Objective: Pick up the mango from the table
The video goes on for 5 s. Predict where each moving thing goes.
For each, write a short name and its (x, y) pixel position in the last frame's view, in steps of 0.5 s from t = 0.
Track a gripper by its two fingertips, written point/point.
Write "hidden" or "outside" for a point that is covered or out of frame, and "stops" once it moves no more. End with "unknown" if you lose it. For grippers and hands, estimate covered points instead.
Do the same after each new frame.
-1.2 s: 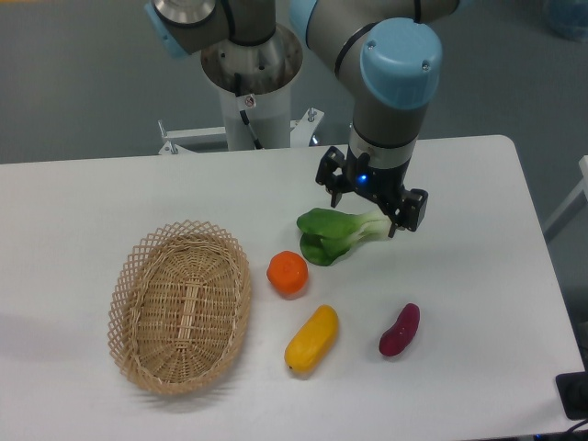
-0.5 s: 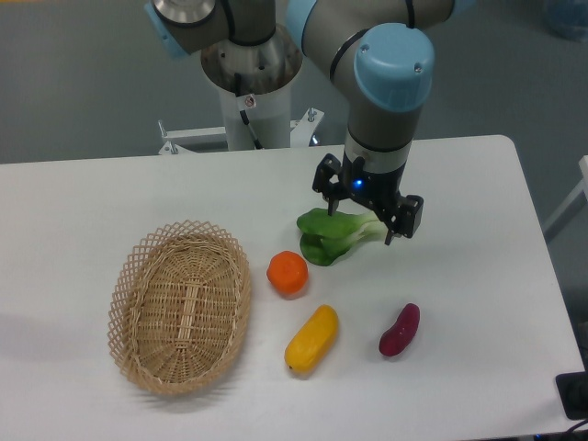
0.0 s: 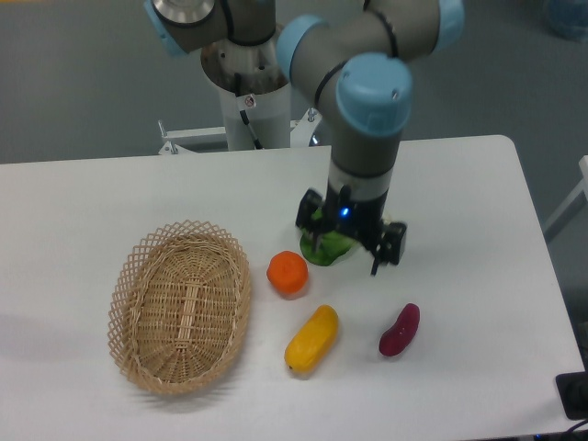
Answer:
yellow mango: (311, 339) (311, 339) (311, 339) (311, 339) (311, 339) (313, 340) (316, 341) (316, 340) (303, 332) (286, 324) (281, 322)
gripper: (371, 269)/(316, 248) (349, 316)/(298, 295) (349, 337)/(302, 315) (341, 339)/(297, 316) (330, 348)/(288, 324) (326, 347)/(308, 337) (326, 346)/(310, 338) (333, 342)/(315, 338) (311, 327)/(290, 323) (296, 325)/(274, 321) (294, 324)/(271, 319)

